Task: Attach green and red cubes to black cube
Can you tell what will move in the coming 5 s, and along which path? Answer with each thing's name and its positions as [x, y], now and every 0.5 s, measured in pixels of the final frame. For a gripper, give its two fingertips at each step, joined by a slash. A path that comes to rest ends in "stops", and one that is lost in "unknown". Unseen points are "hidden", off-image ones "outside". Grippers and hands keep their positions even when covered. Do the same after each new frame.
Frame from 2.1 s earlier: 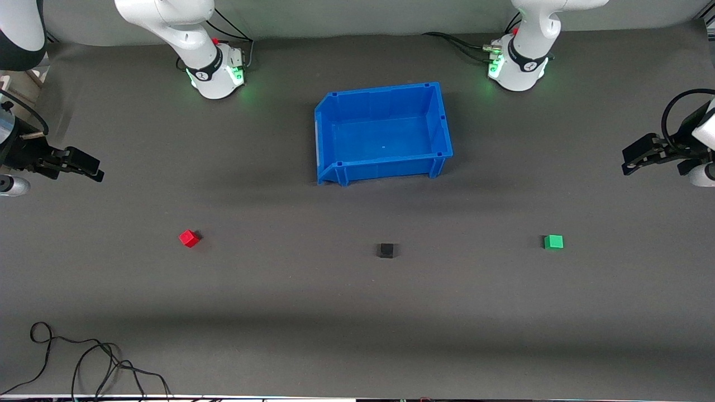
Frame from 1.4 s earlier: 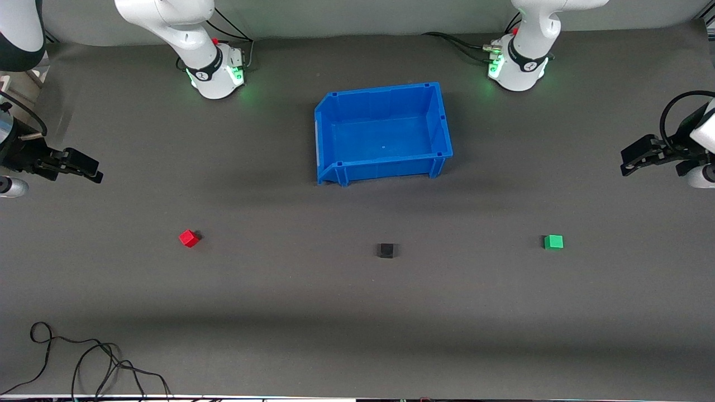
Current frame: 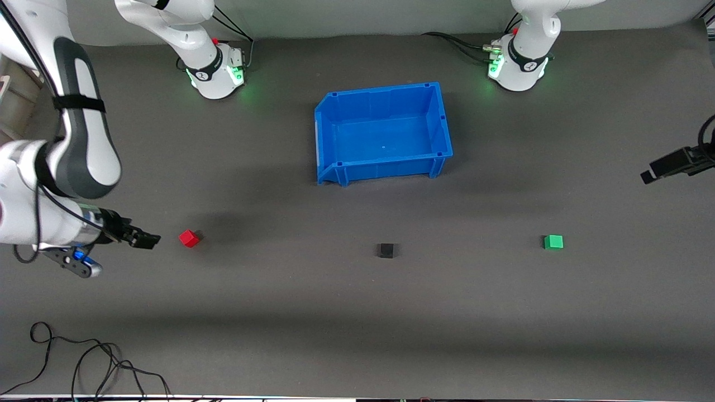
green cube: [553, 241] [553, 241] [553, 241] [553, 241] [553, 241] [553, 241] [553, 241] [554, 243] [555, 246] [542, 250] [490, 258]
robot's left gripper: [644, 179]/[684, 172] [647, 202]/[664, 172] [660, 215]/[665, 182] [633, 233]/[627, 197] [596, 251]/[586, 218] [575, 256]/[569, 224] [563, 255]/[559, 226] [559, 253]/[556, 225] [555, 247]/[553, 235] [558, 262]/[555, 248] [496, 268]/[494, 254]
robot's right gripper: [130, 223]/[157, 239] [156, 240]/[179, 257] [174, 236]/[194, 255] [182, 235]/[201, 254] [188, 233]/[206, 251] [179, 234]/[197, 254] [181, 229]/[201, 247] [174, 229]/[197, 241] [175, 230]/[195, 240] [182, 232]/[191, 237] [188, 238]/[196, 246]

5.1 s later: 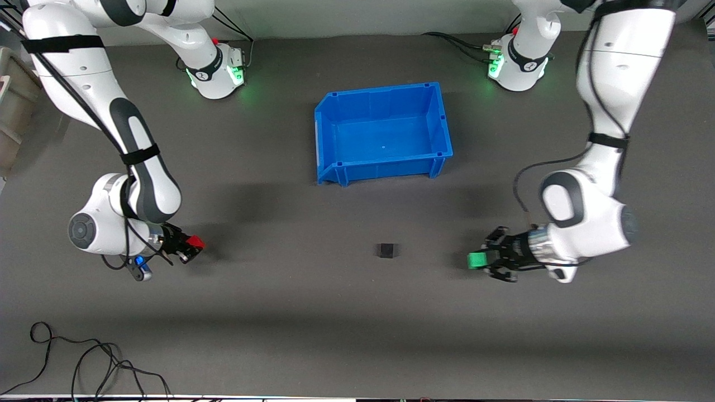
red cube: [194, 243] [240, 255] [291, 268] [332, 262] [360, 257] [369, 255] stops
green cube: [477, 260] [441, 258] [415, 259] [405, 255] [398, 253] stops
robot's left gripper: [478, 268]/[476, 255] [430, 267]/[430, 254] [415, 268]/[415, 255] [404, 263]/[404, 250] [398, 260]/[398, 247] [398, 263]/[397, 250] [397, 265]/[396, 248] [410, 276]/[409, 246] [477, 265]/[485, 233] [564, 229]/[585, 202] [603, 197]/[639, 185]
robot's right gripper: [193, 241]/[200, 250] [243, 252]/[247, 264] [292, 263]/[293, 276] [340, 259]/[340, 272] [363, 251]/[362, 263] [368, 251]/[367, 263] [369, 249]/[368, 270] [362, 249]/[360, 280] [261, 225]/[268, 264] [125, 173]/[152, 203] [61, 195]/[98, 208]

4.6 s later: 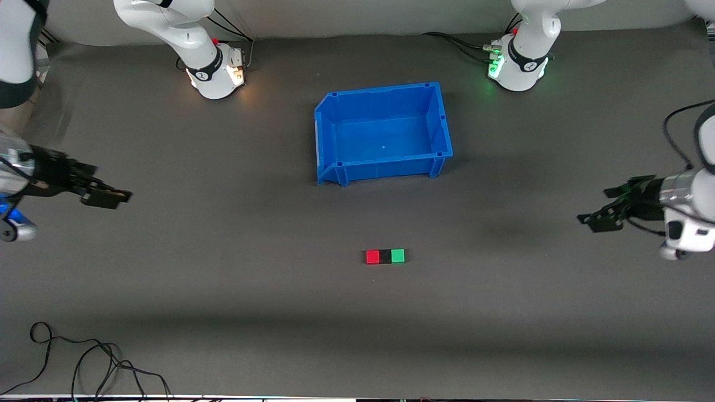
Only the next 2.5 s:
robot's left gripper: [581, 218]/[605, 194] [612, 189]/[652, 181] [611, 173]/[656, 171] [598, 174]/[644, 174] [605, 175]/[652, 176] [606, 173]/[654, 174]
robot's right gripper: [96, 173]/[128, 196] [68, 202]/[105, 213] [69, 197]/[109, 203] [72, 191]/[110, 196] [62, 186]/[102, 191] [65, 186]/[104, 190]

